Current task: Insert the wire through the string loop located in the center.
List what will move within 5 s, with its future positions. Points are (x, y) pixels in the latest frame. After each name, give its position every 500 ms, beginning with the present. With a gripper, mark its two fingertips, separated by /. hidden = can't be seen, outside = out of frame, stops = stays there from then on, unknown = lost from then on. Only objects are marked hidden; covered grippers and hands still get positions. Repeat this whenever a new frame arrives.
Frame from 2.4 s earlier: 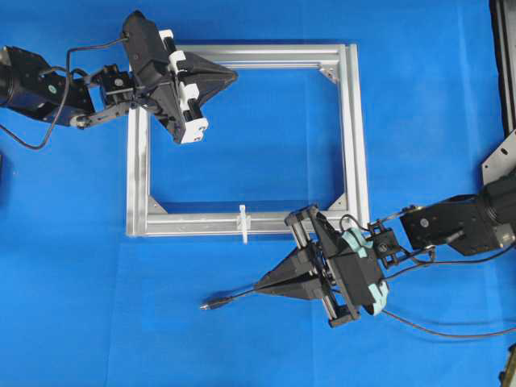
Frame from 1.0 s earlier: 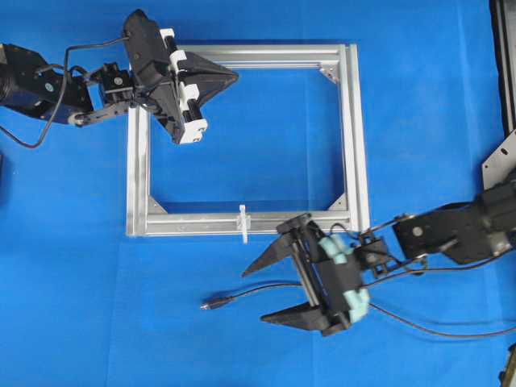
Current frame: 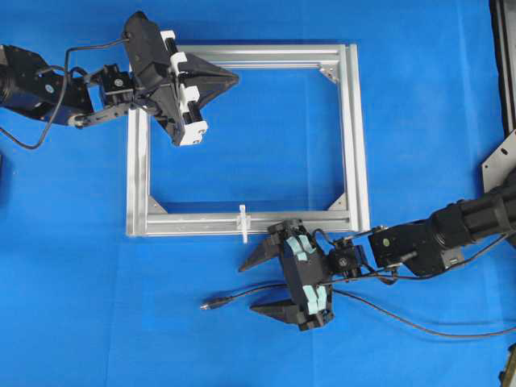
black wire with plug: (360, 299) (359, 295) (359, 295) (358, 294) (357, 293) (357, 293) (357, 293) (364, 288) (385, 275) (387, 260) (389, 245)
robot's right gripper: (252, 313)/(241, 268) (246, 291)/(245, 290) (244, 291)/(244, 290) (245, 292)/(245, 291) (246, 293)/(246, 292) (246, 293)/(246, 292) (246, 293)/(246, 292) (252, 291)/(252, 290) (295, 276)/(294, 275) (305, 273)/(305, 272) (298, 235)/(298, 234)

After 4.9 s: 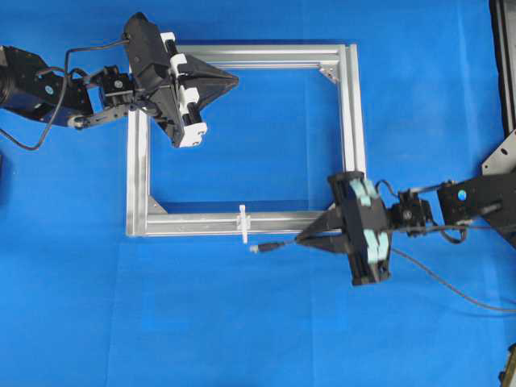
black wire with plug: (389, 248) (388, 235) (387, 234) (387, 234) (387, 234) (387, 234) (378, 236) (363, 244) (360, 247) stops
robot's left gripper: (234, 85)/(235, 88) (234, 85)/(235, 88) (234, 85)/(235, 88) (234, 85)/(235, 88) (234, 85)/(235, 89) (234, 85)/(235, 88) (234, 86)/(235, 89) (233, 85)/(235, 89) (234, 86)/(235, 89) (233, 112)/(234, 116) (225, 190)/(224, 193)
robot's right gripper: (300, 245)/(299, 244) (295, 221)/(295, 220) (295, 219)/(295, 218) (295, 219)/(295, 218) (295, 219)/(295, 218) (295, 219)/(295, 218) (283, 220)/(282, 219) (254, 224)/(254, 223) (249, 225)/(249, 224) stops

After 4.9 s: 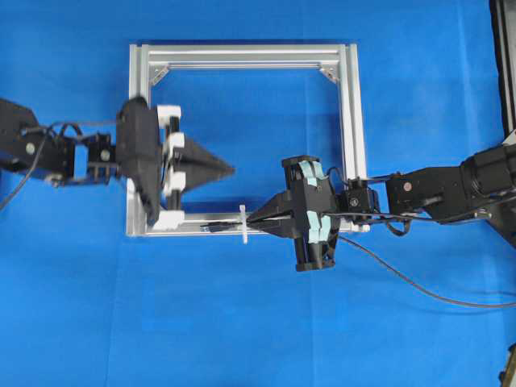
robot's left gripper: (227, 172)/(227, 176) (218, 228)/(218, 232) (219, 226)/(218, 229) (222, 204)/(215, 252) (219, 199)/(213, 254) (220, 193)/(216, 245) (219, 194)/(215, 245) (219, 194)/(215, 246) (219, 194)/(215, 246) (219, 197)/(215, 243) (218, 218)/(217, 226)

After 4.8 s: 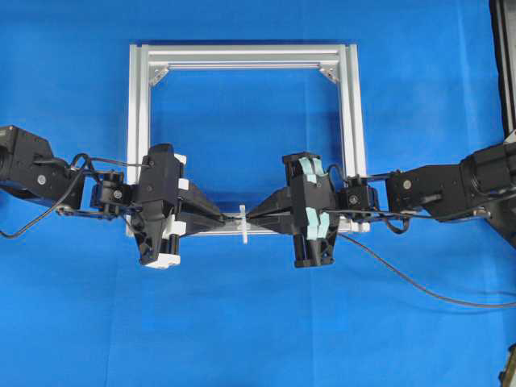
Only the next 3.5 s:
black wire with plug: (360, 245) (360, 245) (360, 245) (360, 244) (344, 254) (321, 261) (312, 261) (307, 259)
robot's left gripper: (218, 218)/(217, 226) (218, 218)/(217, 226) (218, 217)/(217, 225) (218, 217)/(217, 225) (195, 216)/(194, 224) (152, 211)/(151, 219) (117, 209)/(116, 217) (113, 207)/(111, 225)
robot's right gripper: (249, 223)/(249, 222) (249, 224)/(249, 223) (252, 252)/(249, 203) (252, 254)/(249, 201) (253, 255)/(249, 203) stops

